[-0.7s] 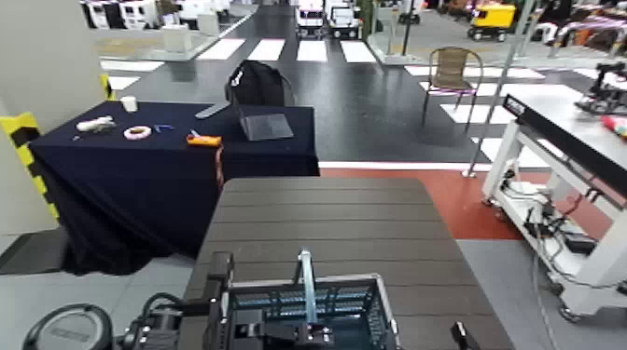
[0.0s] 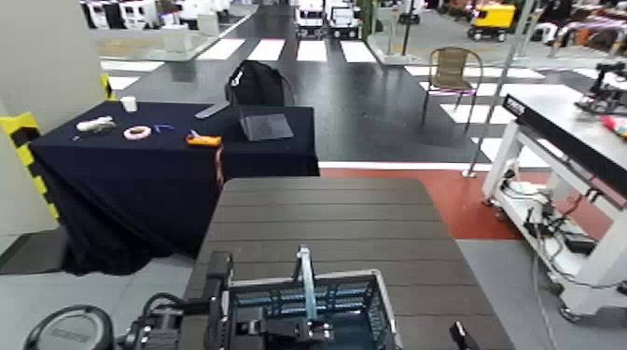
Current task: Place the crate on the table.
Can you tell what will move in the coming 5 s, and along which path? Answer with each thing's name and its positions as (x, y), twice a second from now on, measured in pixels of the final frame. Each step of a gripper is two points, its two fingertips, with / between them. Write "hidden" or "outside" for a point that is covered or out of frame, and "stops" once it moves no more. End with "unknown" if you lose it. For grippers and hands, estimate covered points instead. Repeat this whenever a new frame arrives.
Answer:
blue plastic crate with handle: (309, 328) (321, 313) (333, 298) (345, 283) (346, 276) (340, 285) stops
robot's left gripper: (331, 331)/(331, 330) (337, 307)/(337, 306) (354, 283)/(355, 282) (364, 268)/(365, 267) (365, 260)/(366, 259) (359, 252)/(361, 250) (356, 248)/(358, 245) (356, 252)/(363, 244) (333, 252)/(345, 242) (293, 235)/(310, 229) (248, 244)/(275, 238)

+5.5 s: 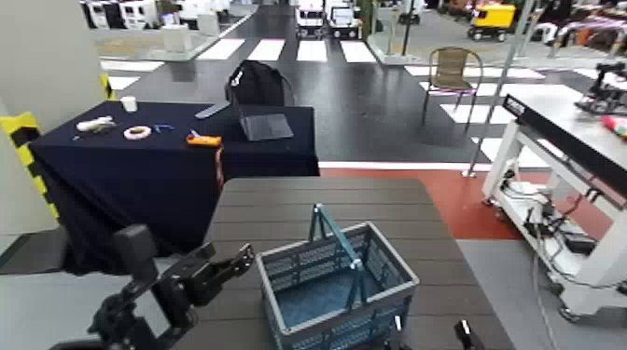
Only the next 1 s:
robot's left gripper: (215, 248)/(252, 250) (182, 275)/(234, 279) (161, 304)/(220, 308)

